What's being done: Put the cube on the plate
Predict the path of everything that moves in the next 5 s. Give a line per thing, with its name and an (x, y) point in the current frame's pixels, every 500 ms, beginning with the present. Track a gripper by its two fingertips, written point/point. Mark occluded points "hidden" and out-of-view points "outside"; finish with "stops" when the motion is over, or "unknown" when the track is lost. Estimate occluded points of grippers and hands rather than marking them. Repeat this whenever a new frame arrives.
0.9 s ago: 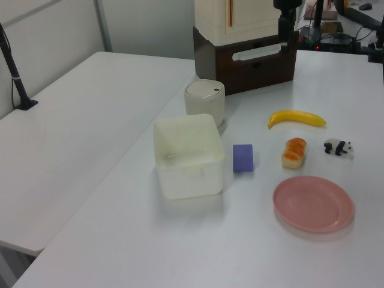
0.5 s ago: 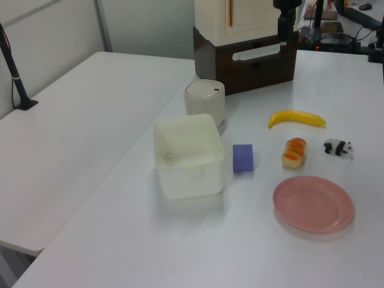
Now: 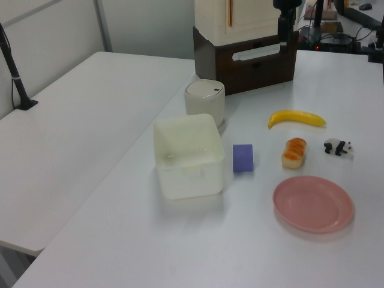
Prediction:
purple cube: (243, 158) (243, 158) (243, 158) (243, 158) (243, 158) (243, 158) (243, 158) (242, 158) (245, 156) (260, 149) (263, 144)
gripper: (290, 39)/(285, 53) (288, 49)/(284, 62) (279, 73)/(277, 89) (265, 100)/(264, 117) (257, 121)/(258, 139) (253, 137)/(255, 155) (253, 146)/(254, 164) (248, 150)/(248, 163) (250, 147)/(251, 158) (265, 138)/(267, 148) (267, 135)/(270, 145)

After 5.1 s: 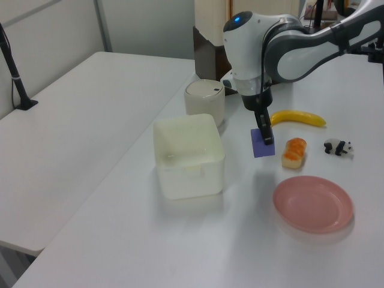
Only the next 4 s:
purple cube: (263, 143) (269, 137) (285, 149) (299, 166) (307, 180) (316, 189) stops
gripper: (267, 133)/(269, 143) (272, 126)/(275, 137) (292, 140)/(297, 151) (301, 154)/(308, 166) (309, 167)/(318, 182) (307, 162)/(321, 187) (298, 136)/(306, 159) (282, 80)/(278, 97) (287, 50)/(279, 64)

